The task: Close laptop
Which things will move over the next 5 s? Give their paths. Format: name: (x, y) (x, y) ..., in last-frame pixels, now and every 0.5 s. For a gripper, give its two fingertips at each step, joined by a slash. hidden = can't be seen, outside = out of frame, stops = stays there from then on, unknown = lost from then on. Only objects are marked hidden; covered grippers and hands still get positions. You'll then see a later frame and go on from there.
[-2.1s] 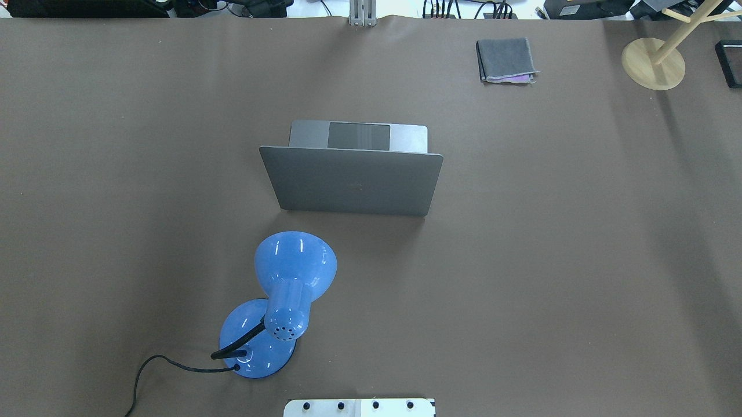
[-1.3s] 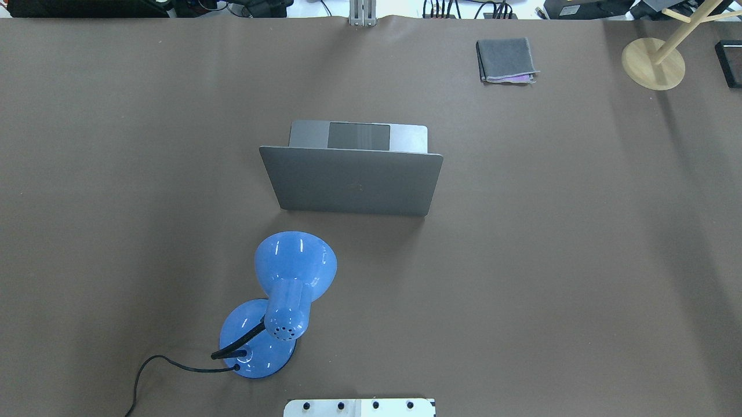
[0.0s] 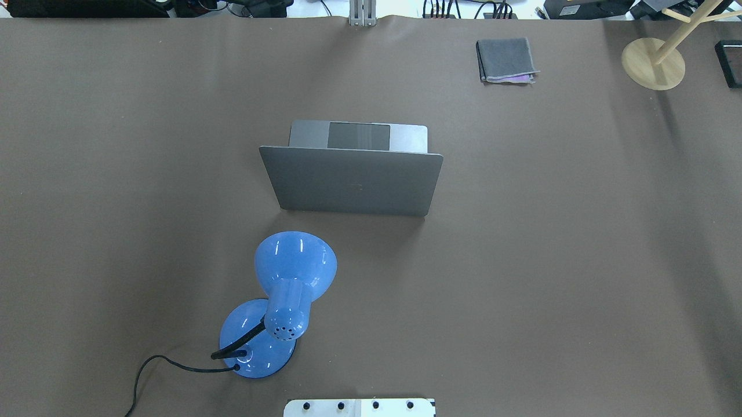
robot's left gripper: outside outside outside/(27, 141) (111, 159)/(141, 165) (185, 188)/(206, 190) (231, 207)/(231, 207) (270, 194)/(270, 194) (285, 186)/(285, 186) (287, 174)/(287, 174) (291, 154)/(291, 154) (291, 133)/(291, 133)
robot's right gripper: outside outside (681, 192)/(714, 190) (567, 199)/(595, 206) (508, 224)/(520, 228) (459, 222)/(459, 222) (432, 212)/(432, 212) (428, 193)/(428, 193) (433, 172)/(433, 172) (430, 161)/(430, 161) (426, 145)/(426, 145)

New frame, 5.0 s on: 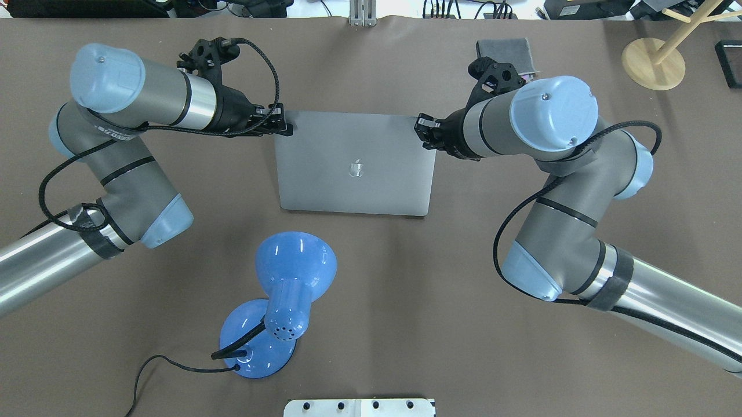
robot's left gripper: (291, 131)/(291, 131) (292, 120)/(292, 120) (288, 121)/(288, 121) (295, 126)/(295, 126) (263, 107)/(263, 107) (124, 78)/(136, 78) outside outside outside outside outside
robot's right gripper: (426, 143)/(426, 143) (419, 125)/(419, 125) (424, 131)/(424, 131) (422, 136)/(422, 136) (459, 116)/(459, 116) (553, 112)/(569, 115) (711, 129)/outside outside outside outside outside

